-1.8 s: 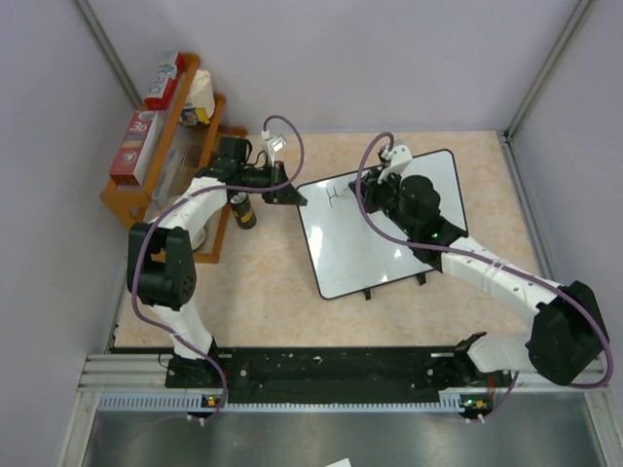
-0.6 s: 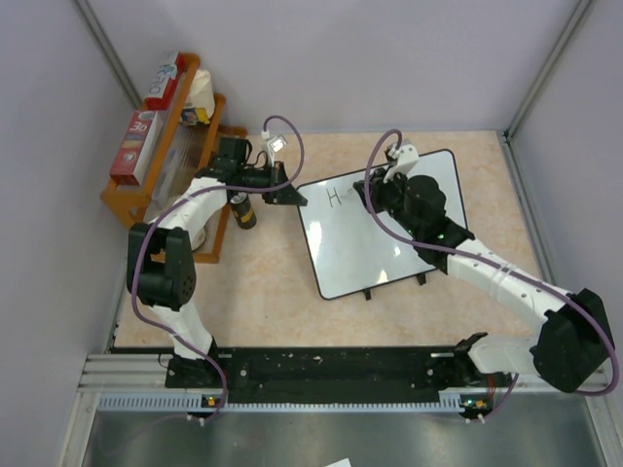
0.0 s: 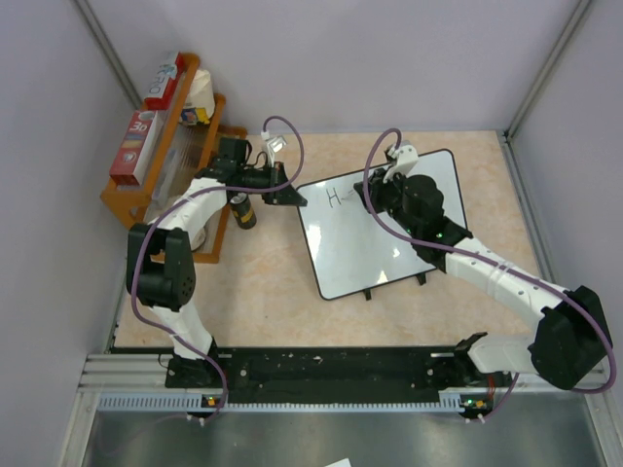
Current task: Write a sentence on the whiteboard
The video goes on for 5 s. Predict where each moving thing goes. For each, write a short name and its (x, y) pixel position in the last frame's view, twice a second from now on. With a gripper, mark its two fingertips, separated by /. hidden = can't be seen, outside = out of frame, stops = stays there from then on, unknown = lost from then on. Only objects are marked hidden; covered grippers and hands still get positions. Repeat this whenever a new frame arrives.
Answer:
robot's right gripper: (357, 184)/(359, 183) (357, 183)/(359, 183) (361, 179)/(363, 179) (358, 180)/(359, 180) (356, 184)/(358, 184) (360, 184)/(362, 184) (361, 179)/(363, 178) (357, 180)/(359, 180) (365, 174)/(367, 174) (367, 175)/(369, 175) (367, 182)/(369, 182)

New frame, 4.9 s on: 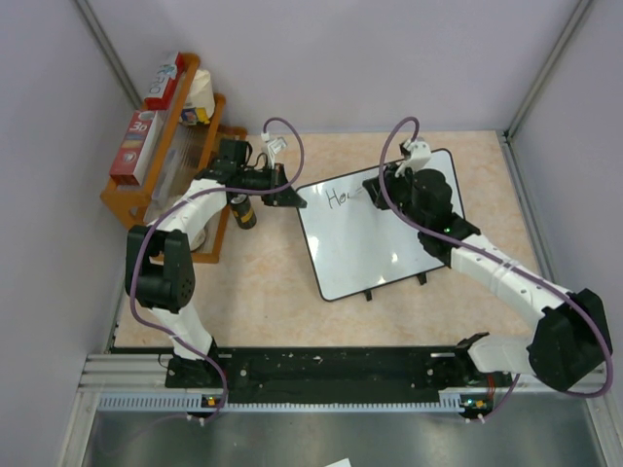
robot's right gripper: (366, 182)/(368, 181) (368, 193)/(370, 192) (368, 192)/(370, 192) (365, 175)/(367, 175) (366, 176)/(368, 176) (371, 175)/(373, 175) (369, 182)/(371, 182) (369, 184)/(371, 184) (381, 177)/(383, 177) stops

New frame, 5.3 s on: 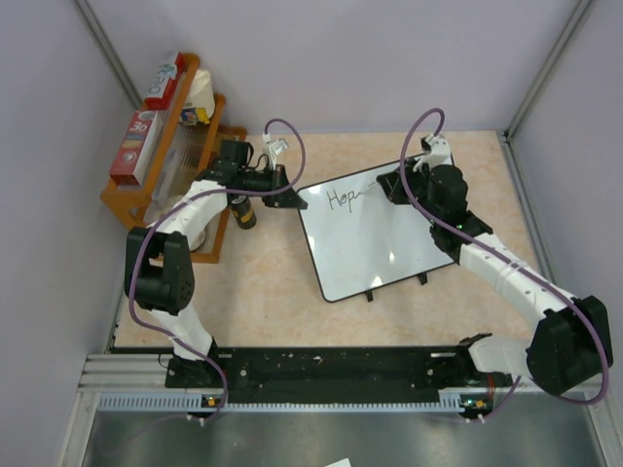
marker pen: (388, 173) (386, 173) (385, 173) (386, 177) (389, 179) (392, 178) (396, 176) (398, 180) (399, 184) (401, 188) (404, 197)
robot's left gripper: (305, 207)/(305, 207) (305, 207)/(305, 207) (305, 207)/(305, 207) (305, 207)/(305, 207) (305, 207)/(305, 207) (305, 207)/(305, 207) (303, 209)/(308, 211) (292, 210)/(311, 218) (304, 197)/(319, 202) (322, 199)/(323, 199) (319, 203)/(319, 203)
robot's right gripper: (380, 177)/(382, 177) (379, 174)/(381, 174) (376, 178)/(378, 178) (378, 181)/(380, 181) (381, 182)/(383, 182) (384, 179)/(386, 179) (390, 175)/(392, 174) (392, 177)/(394, 177) (393, 181)/(395, 181) (394, 184)/(396, 183) (399, 191)/(401, 191)

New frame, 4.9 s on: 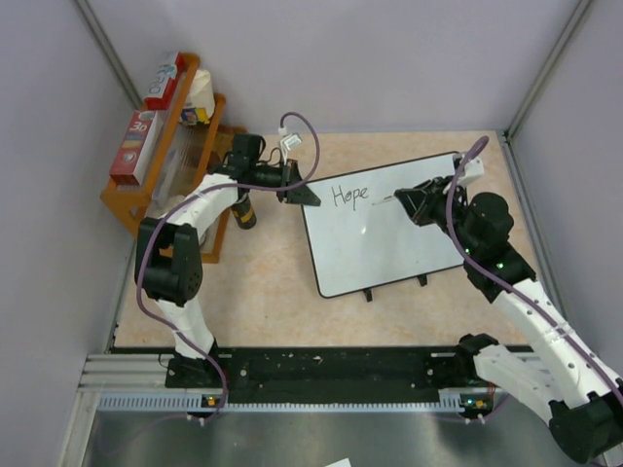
marker pen: (404, 193) (405, 208) (406, 208) (402, 202) (405, 189) (410, 189) (415, 189) stops
robot's left gripper: (319, 203)/(319, 203) (318, 206)/(319, 206) (320, 208)/(321, 208) (324, 208)/(324, 208) (325, 209)/(325, 209) (325, 207)/(325, 207) (320, 206)/(322, 208) (301, 202)/(316, 211) (296, 204)/(318, 213) (319, 216)/(331, 221) (325, 221)/(325, 221)
robot's right gripper: (398, 190)/(400, 190) (402, 208)/(403, 208) (400, 206)/(402, 206) (396, 200)/(397, 200) (399, 186)/(401, 186) (405, 181)/(407, 181) (414, 181)/(416, 181) (416, 185)/(418, 184) stops

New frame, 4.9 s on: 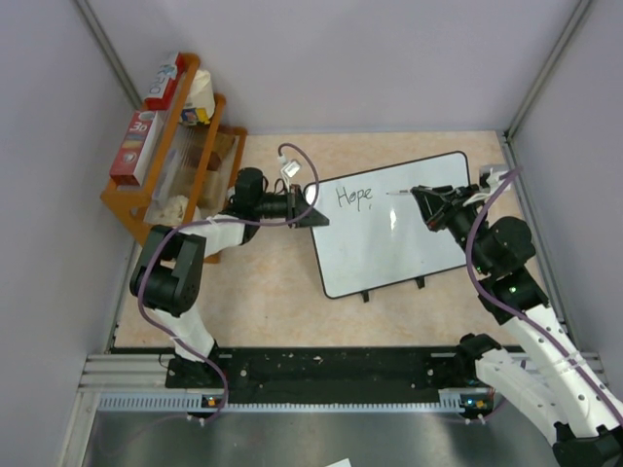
marker pen: (420, 191) (415, 193) (402, 190) (400, 186) (402, 181) (402, 183) (403, 188) (402, 186) (404, 181) stops
robot's left gripper: (327, 220)/(327, 221) (316, 222)/(316, 222) (314, 225)/(314, 225) stops
robot's right gripper: (416, 186)/(418, 186) (412, 188)/(414, 188) (396, 187)/(398, 186) (393, 184)/(395, 183) (395, 179)/(397, 179) (395, 180)/(397, 180) (396, 187)/(398, 187) (395, 186)/(397, 186) (397, 178)/(399, 178) (398, 179)/(400, 179) (400, 186)/(402, 186)

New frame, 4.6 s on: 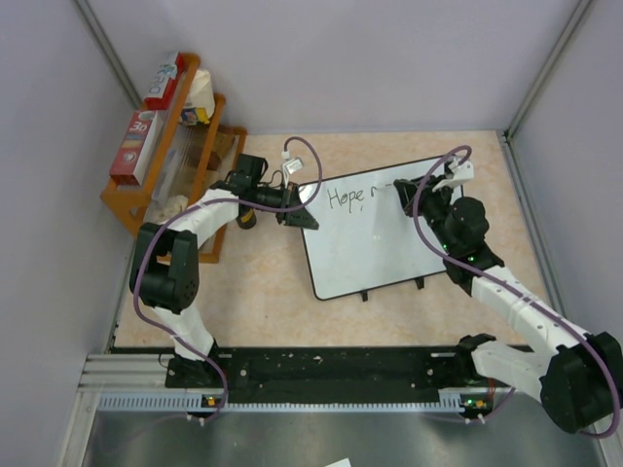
marker pen: (405, 182) (407, 181) (409, 181) (409, 181) (409, 181) (410, 182) (408, 183) (406, 184) (408, 186) (411, 186) (417, 181)
robot's right gripper: (398, 180)/(400, 180) (400, 186)/(402, 186) (404, 179)/(406, 179) (400, 180)/(402, 180) (400, 181)/(402, 180) (404, 179)/(406, 179) (402, 177)/(404, 177) (399, 180)/(401, 180) (402, 186)/(404, 186) (405, 184)/(407, 184) (412, 177)/(415, 177)

